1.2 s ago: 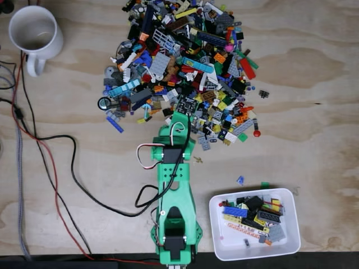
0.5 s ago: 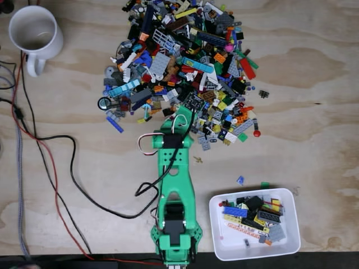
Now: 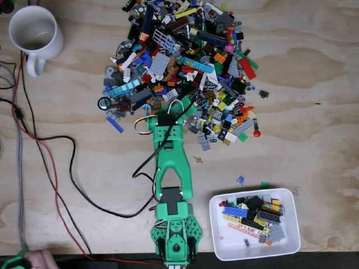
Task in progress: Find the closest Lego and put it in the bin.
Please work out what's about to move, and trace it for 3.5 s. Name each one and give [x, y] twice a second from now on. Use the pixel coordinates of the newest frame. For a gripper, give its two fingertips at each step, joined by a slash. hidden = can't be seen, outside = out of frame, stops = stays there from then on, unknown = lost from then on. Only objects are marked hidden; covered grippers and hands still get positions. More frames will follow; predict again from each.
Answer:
gripper: [173, 133]/[168, 124] [175, 131]/[172, 126] [174, 137]/[171, 133] [174, 141]/[172, 137] [204, 149]/[204, 143] [234, 185]/[235, 179] [248, 217]/[250, 209] [260, 194]/[254, 176]

